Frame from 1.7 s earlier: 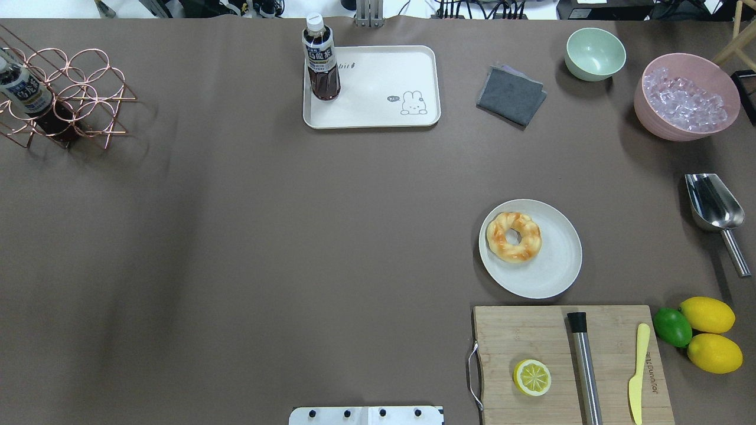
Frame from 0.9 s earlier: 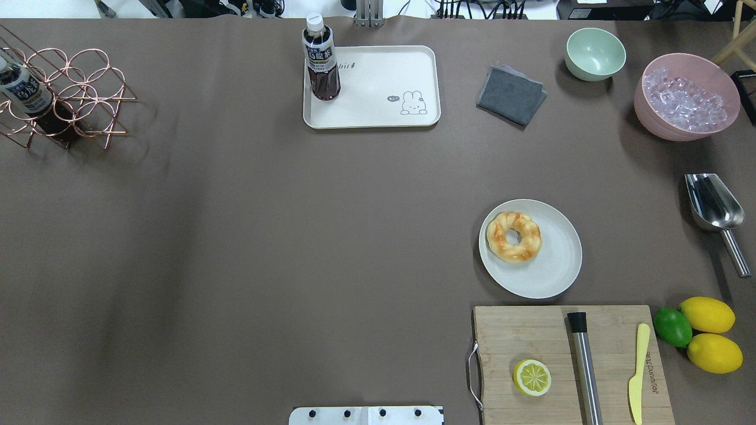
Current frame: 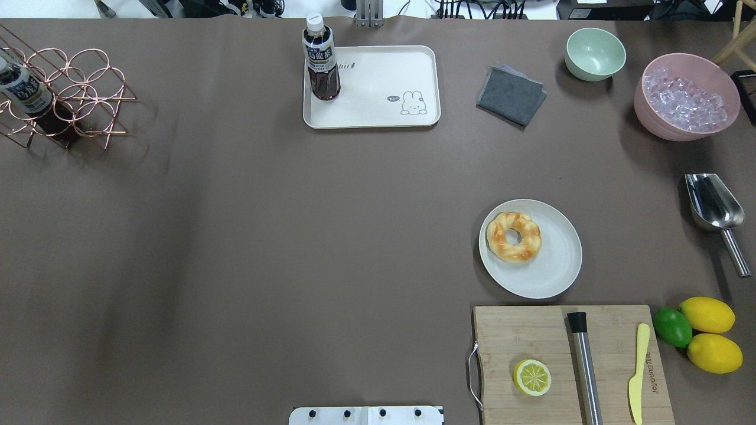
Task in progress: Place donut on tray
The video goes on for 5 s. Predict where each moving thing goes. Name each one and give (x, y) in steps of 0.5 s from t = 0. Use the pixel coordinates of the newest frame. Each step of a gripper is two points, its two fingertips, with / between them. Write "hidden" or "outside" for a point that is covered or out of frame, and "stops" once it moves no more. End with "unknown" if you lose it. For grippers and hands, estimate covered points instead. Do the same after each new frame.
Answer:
black robot gripper: outside outside outside outside outside outside outside outside (633, 166)/(679, 174) (612, 192)/(656, 199) (582, 225)/(624, 231)

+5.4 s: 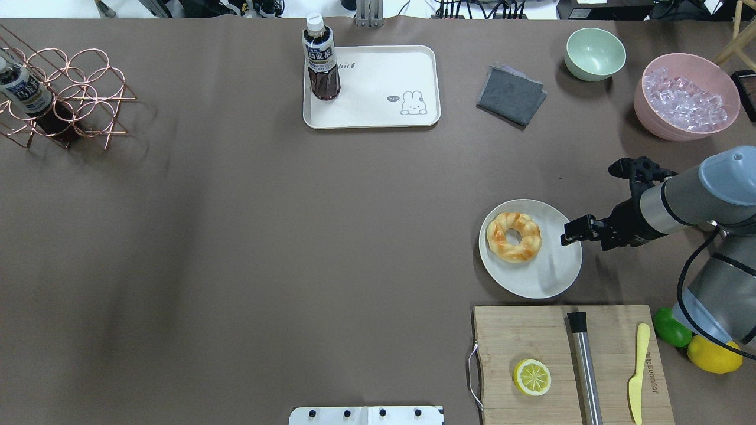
golden donut: (514, 237) (514, 237) (512, 236) (500, 225) (478, 191) (462, 141) (437, 85) (407, 71) (389, 68) (384, 68) (389, 76)
round white plate: (530, 248) (530, 248) (528, 247) (517, 237) (493, 203) (475, 153) (448, 94) (418, 78) (397, 76) (392, 75) (392, 83)
black robot gripper: (561, 240)/(602, 246) (562, 245)/(595, 251) (566, 248)/(582, 251) (560, 241)/(566, 243) (540, 212)/(545, 214) (521, 165)/(526, 167) (490, 106)/(495, 108) (458, 85)/(462, 89) (437, 86)/(439, 89) (431, 84)/(437, 89) (423, 79)/(452, 92)

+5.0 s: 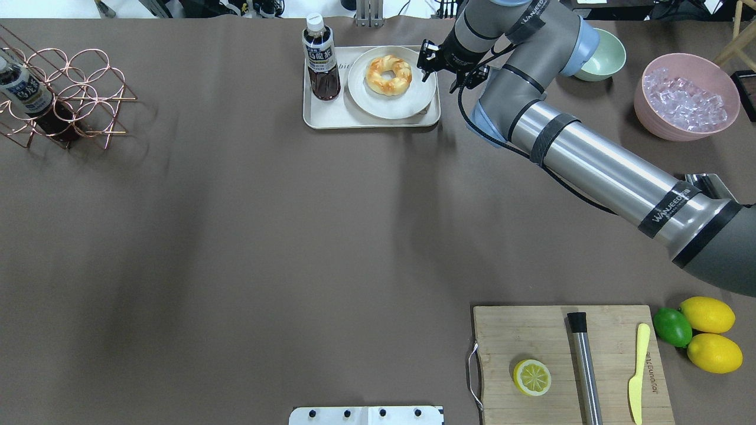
black robot gripper: (423, 79)/(451, 92) (418, 71)/(458, 88) (420, 54)/(461, 73) (478, 51)/(520, 70) (573, 88)/(617, 103) (652, 143)/(702, 146) outside outside outside outside outside

